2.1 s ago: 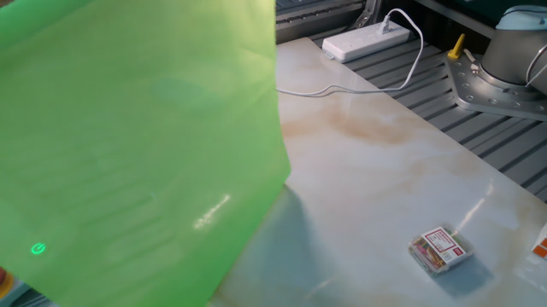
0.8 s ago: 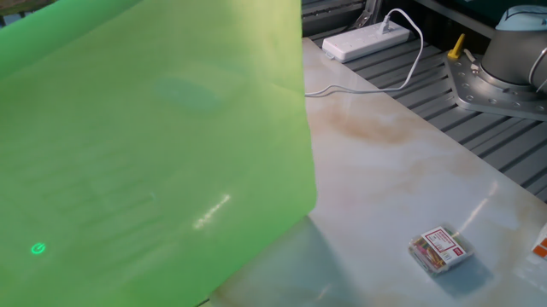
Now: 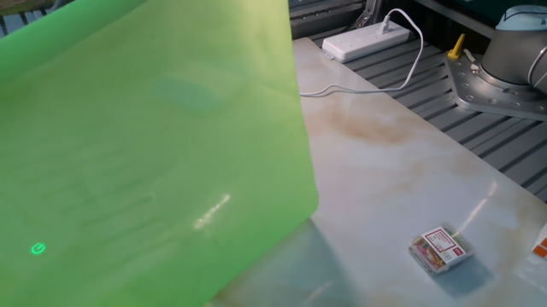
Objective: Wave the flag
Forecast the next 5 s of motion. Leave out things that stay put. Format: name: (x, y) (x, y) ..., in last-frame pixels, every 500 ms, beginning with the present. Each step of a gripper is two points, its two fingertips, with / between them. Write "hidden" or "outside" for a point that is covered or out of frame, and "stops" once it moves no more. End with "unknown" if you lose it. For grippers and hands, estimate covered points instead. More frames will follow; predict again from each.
green flag with white pole: (144, 149) (141, 144) (137, 136) (137, 132) (137, 128) (137, 123) (137, 119) (135, 114) (129, 110) stops

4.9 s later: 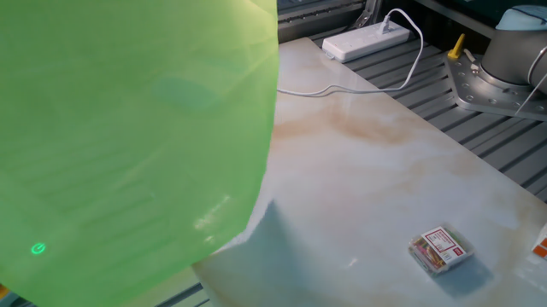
green flag with white pole: (125, 111) (128, 112) (132, 112) (138, 118) (145, 125) (153, 126) (160, 126) (161, 127) (161, 129) (165, 135) (170, 148)

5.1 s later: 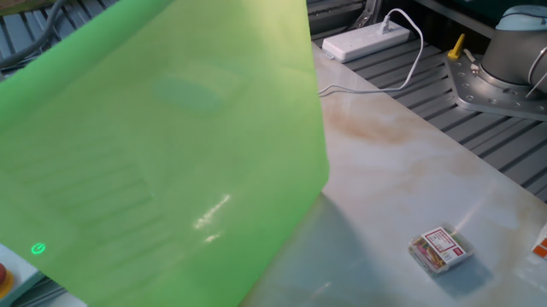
green flag with white pole: (171, 152) (175, 166) (177, 185) (177, 199) (176, 205) (176, 208) (177, 208) (177, 209) (179, 211) (188, 216) (199, 221)
robot gripper: outside outside outside (318, 1)/(328, 5) (318, 6)/(328, 11) (319, 11)/(329, 16) (319, 13)/(329, 18) (319, 14)/(330, 19) (322, 18)/(333, 23) (322, 20)/(335, 26) (322, 23)/(337, 29)

